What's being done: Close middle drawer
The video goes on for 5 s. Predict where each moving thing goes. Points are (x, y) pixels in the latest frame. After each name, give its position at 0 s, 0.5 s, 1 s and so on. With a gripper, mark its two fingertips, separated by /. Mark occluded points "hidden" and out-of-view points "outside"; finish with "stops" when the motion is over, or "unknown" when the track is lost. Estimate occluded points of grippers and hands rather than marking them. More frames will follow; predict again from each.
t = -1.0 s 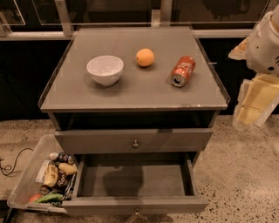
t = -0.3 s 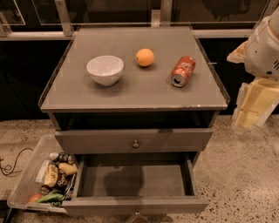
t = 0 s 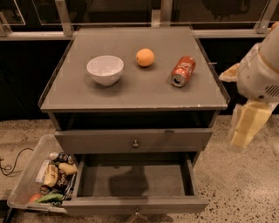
robot gripper: (220, 78)/(236, 148) (210, 129)/(220, 170) (204, 163)/(209, 184) (202, 180)/(203, 190) (201, 180)/(203, 190) (188, 190)/(189, 197) (177, 198)/(178, 202) (172, 208)/(172, 213) (167, 216)/(168, 221) stops

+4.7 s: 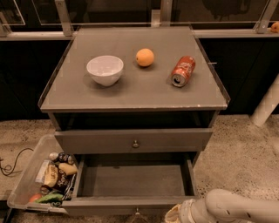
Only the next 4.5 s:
gray drawer with metal knob: (136, 184) (136, 184) (136, 184) (136, 178) (135, 174) (135, 171) (135, 168) (135, 165) stops
robot gripper: (165, 216)/(166, 221) (165, 217)/(166, 221) (167, 209)/(168, 221) (170, 198)/(169, 221) (170, 191)/(170, 213) (169, 186)/(169, 198) (168, 181)/(169, 183) (169, 179)/(170, 182) (169, 179)/(170, 182) (171, 171)/(167, 189)

